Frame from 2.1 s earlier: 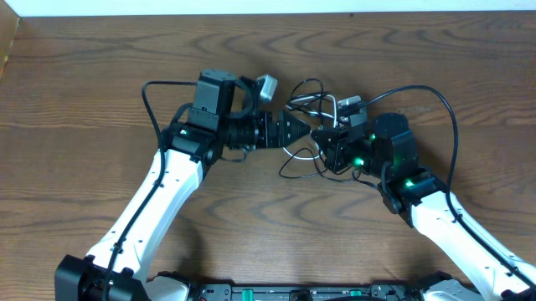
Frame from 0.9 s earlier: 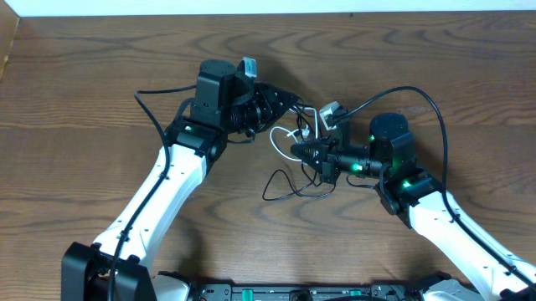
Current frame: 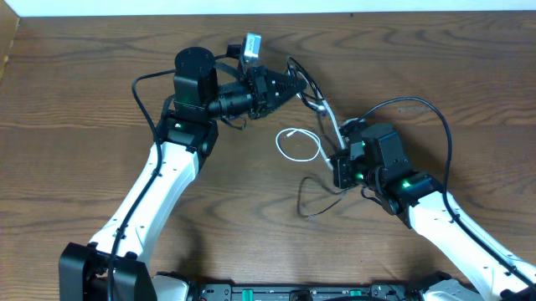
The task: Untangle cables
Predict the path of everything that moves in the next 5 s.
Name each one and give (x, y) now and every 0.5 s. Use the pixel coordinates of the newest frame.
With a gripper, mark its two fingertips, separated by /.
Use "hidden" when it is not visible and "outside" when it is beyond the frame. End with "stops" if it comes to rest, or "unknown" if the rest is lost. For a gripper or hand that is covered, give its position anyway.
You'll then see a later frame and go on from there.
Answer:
white cable: (314, 132) (336, 130) (314, 146) (316, 155) (318, 160) (319, 161) (320, 160) (323, 162) stops
thick black cable: (327, 117) (338, 120) (330, 157) (332, 167) (333, 173) (333, 174) (334, 175) (332, 171) (327, 166) (324, 163) (323, 161)
thin black cable: (323, 176) (345, 165) (337, 178) (336, 185) (336, 189) stops
robot's left gripper: (304, 84)/(304, 83) (310, 107)/(310, 107) (289, 139)/(290, 139) (287, 167)/(288, 167) (295, 174)/(295, 175) (301, 179)/(302, 180) (298, 176)/(304, 185) (295, 175)/(302, 184) (274, 164)/(284, 171) (267, 159)/(281, 166) (271, 152)/(284, 158)
robot's right gripper: (332, 159)/(332, 159) (372, 147)/(373, 147) (335, 148)/(351, 145) (313, 152)/(328, 141) (306, 165)/(316, 148) (310, 158)/(311, 156) (319, 156)/(319, 156) (329, 150)/(329, 150) (312, 142)/(312, 142) (301, 135)/(301, 135) (301, 133)/(301, 133)

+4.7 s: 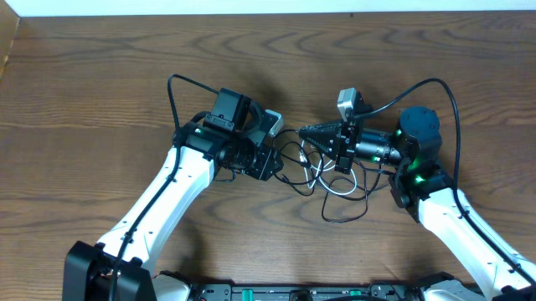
white cable: (325, 163) (325, 163) (325, 162) (325, 162) (325, 161) (325, 161) (325, 160) (313, 153) (317, 152) (320, 151) (325, 150)
thick black cable: (323, 163) (323, 159) (327, 148) (330, 142) (331, 140) (330, 140) (333, 154) (328, 143) (332, 143) (336, 144) (343, 139)
robot's left gripper: (268, 159)/(282, 166) (272, 149)/(285, 153) (273, 149)/(286, 147) (280, 145)/(292, 137) (289, 144)/(297, 136) (294, 142)/(295, 141) (299, 117)/(300, 117) (308, 102)/(310, 103) (325, 116)/(326, 117) (331, 132)/(332, 134) (326, 140)/(327, 145)
robot's right gripper: (301, 134)/(301, 134) (305, 125)/(305, 125) (316, 105)/(316, 105) (319, 99)/(319, 99) (319, 96)/(319, 96) (319, 97)/(319, 97) (334, 136)/(344, 141) (326, 140)/(349, 133) (306, 142)/(319, 120) (325, 104)/(331, 100) (353, 84)/(353, 84)

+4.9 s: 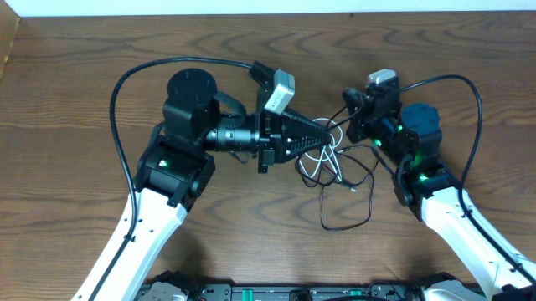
white cable: (323, 150) (332, 148) (338, 146) (336, 150) stops
thick black cable: (339, 144) (360, 117) (386, 100) (431, 118) (466, 125) (501, 133) (513, 129) (509, 119) stops
robot's left gripper: (330, 138)/(330, 140) (301, 130)/(312, 137) (296, 131)/(308, 136) (295, 135)/(307, 140) (295, 136)/(306, 141) (295, 136)/(306, 141) (294, 138)/(306, 142) (286, 136)/(298, 140) (285, 141)/(297, 145) stops
robot's right gripper: (347, 91)/(347, 91) (366, 62)/(366, 62) outside (478, 24)/(478, 24) outside outside outside (488, 88)/(507, 99) (376, 133)/(395, 139) (329, 151)/(343, 155) (336, 158)/(344, 160)

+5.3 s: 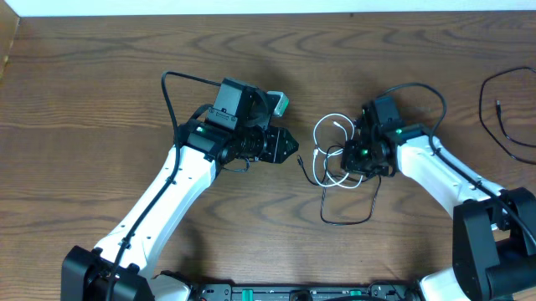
white cable: (336, 153) (334, 154) (336, 128) (342, 116) (347, 125) (359, 146) (366, 158) (367, 157) (365, 159) (388, 149) (413, 149)
thin black cable: (346, 180) (345, 180) (349, 177) (351, 175) (349, 174) (348, 175) (348, 176) (348, 176) (348, 176) (326, 168) (309, 164)
robot's left gripper: (285, 143)/(297, 146) (284, 143)/(297, 147) (284, 144)/(297, 147) (284, 144)/(297, 147) (283, 137)/(304, 143) (284, 138)/(306, 145) (292, 137)/(313, 143) (309, 138)/(330, 143) (321, 150)/(327, 151) (284, 154)/(285, 154) (251, 150)/(252, 150)
robot's right gripper: (342, 165)/(349, 166) (339, 164)/(339, 164) (340, 114)/(340, 114) (355, 74)/(355, 74) (350, 71)/(350, 71) (390, 95)/(390, 95) (405, 108)/(405, 108) (404, 111)/(404, 111) (404, 112)/(404, 112) (481, 110)/(481, 110) outside

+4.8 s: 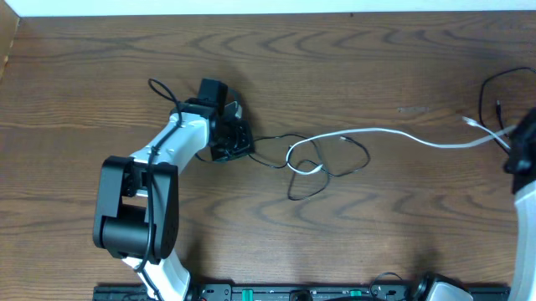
white cable: (405, 142) (424, 158) (418, 169) (415, 171) (415, 171) (412, 168) (397, 160) (388, 145) (399, 136) (403, 134) (407, 132)
thin black cable: (310, 162) (308, 166) (320, 176) (326, 182) (326, 182) (326, 184) (324, 177) (323, 163) (325, 156) stops
robot's left gripper: (251, 150)/(252, 150) (253, 152)/(254, 151) (288, 165)/(289, 165) (301, 175)/(302, 175) (300, 175)/(301, 175) (299, 175)/(300, 176) (299, 177)/(300, 177) (298, 178)/(299, 178) stops
robot's right gripper: outside outside (491, 108)/(509, 120) (395, 127)/(412, 132) (329, 147)/(340, 150) (322, 147)/(326, 148) (316, 144)/(316, 144) (322, 90)/(322, 90) (378, 68)/(378, 68) (426, 100)/(426, 100) outside

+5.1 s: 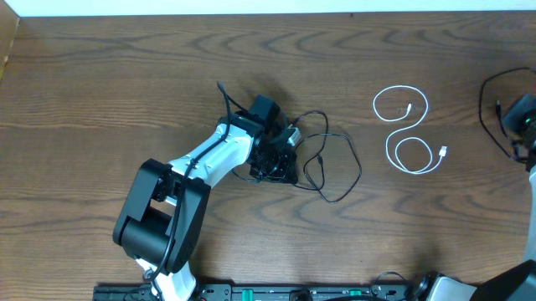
white cable: (408, 131) (408, 131) (408, 131) (408, 131) (405, 132) (457, 128) (520, 148) (515, 153) stops
thin black cable: (324, 156) (324, 156) (324, 156) (324, 156) (324, 156) (324, 156) (324, 156) (325, 156) (323, 157) (314, 160) (306, 162)
robot's left gripper: (295, 181)/(296, 181) (295, 181)/(296, 181) (295, 181)/(296, 181) (295, 181)/(296, 181) (295, 181)/(296, 181) (295, 181)/(296, 181) (295, 181)/(296, 181) (297, 178)/(298, 179) (303, 153)/(304, 154) (304, 139)/(305, 139) (306, 134)/(307, 134)
robot's right gripper: (528, 110)/(530, 112) (446, 116)/(459, 120) (425, 117)/(436, 119) (417, 113)/(427, 115) (413, 114)/(413, 114) (520, 88)/(520, 88) outside outside (469, 95)/(492, 105) (362, 135)/(387, 126) (327, 163)/(346, 143)

